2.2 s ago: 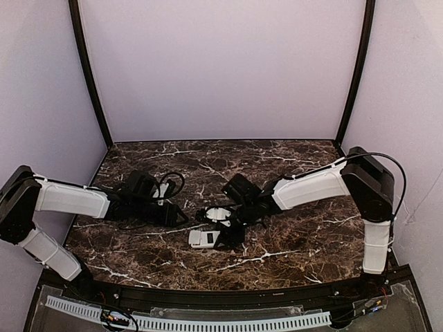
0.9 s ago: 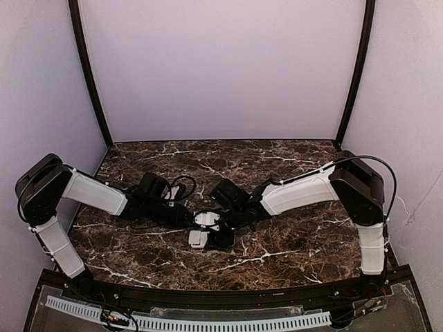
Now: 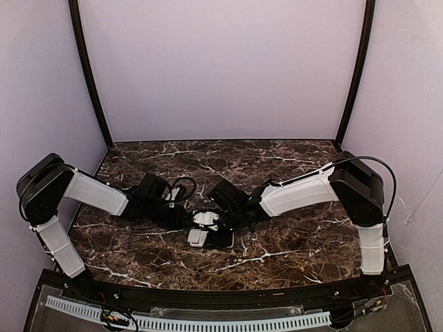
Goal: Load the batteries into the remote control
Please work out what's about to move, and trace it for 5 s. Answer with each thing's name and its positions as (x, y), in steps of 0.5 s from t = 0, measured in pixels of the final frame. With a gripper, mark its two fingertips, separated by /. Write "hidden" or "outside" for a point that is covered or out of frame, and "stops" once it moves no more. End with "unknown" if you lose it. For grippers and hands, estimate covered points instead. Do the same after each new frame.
robot's left gripper: (191, 224)/(194, 224) (191, 225)/(194, 225) (189, 223)/(193, 222) (185, 220)/(191, 219) (182, 227)/(188, 226) (185, 228)/(189, 227) stops

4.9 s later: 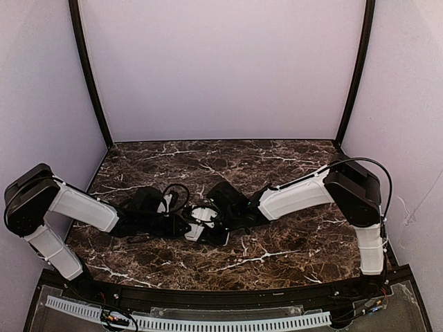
robot's left gripper: (187, 231)/(191, 230) (188, 228)/(192, 228) (188, 245)/(193, 245) (180, 247)/(188, 247) (170, 232)/(178, 231) (182, 224)/(189, 224) (190, 224)/(196, 224) (190, 225)/(196, 226) (193, 227)/(197, 227) (187, 222)/(196, 222) (179, 224)/(187, 223)

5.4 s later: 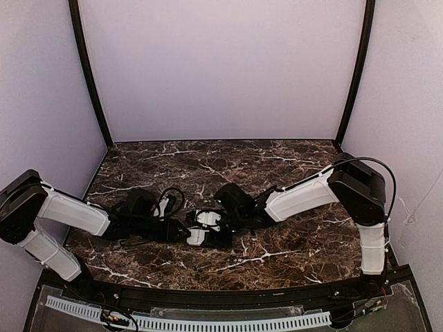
robot's left gripper: (181, 235)/(190, 234) (185, 235)/(194, 235) (187, 235)/(195, 235) (188, 234)/(195, 234) (187, 235)/(195, 235) (189, 235)/(197, 235) (185, 237)/(193, 237) (180, 239)/(191, 239) (188, 237)/(198, 237) stops

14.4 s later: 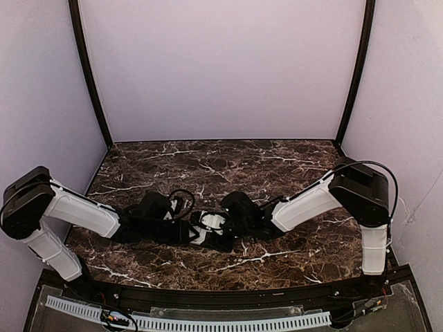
robot's right gripper: (203, 245)/(207, 230) (203, 246)/(206, 231) (203, 246)/(206, 231) (203, 246)/(206, 231) (203, 246)/(207, 231) (203, 246)/(207, 231) (203, 246)/(207, 231) (203, 246)/(207, 231) (204, 247)/(207, 232) (205, 253)/(209, 230) (215, 253)/(220, 226)

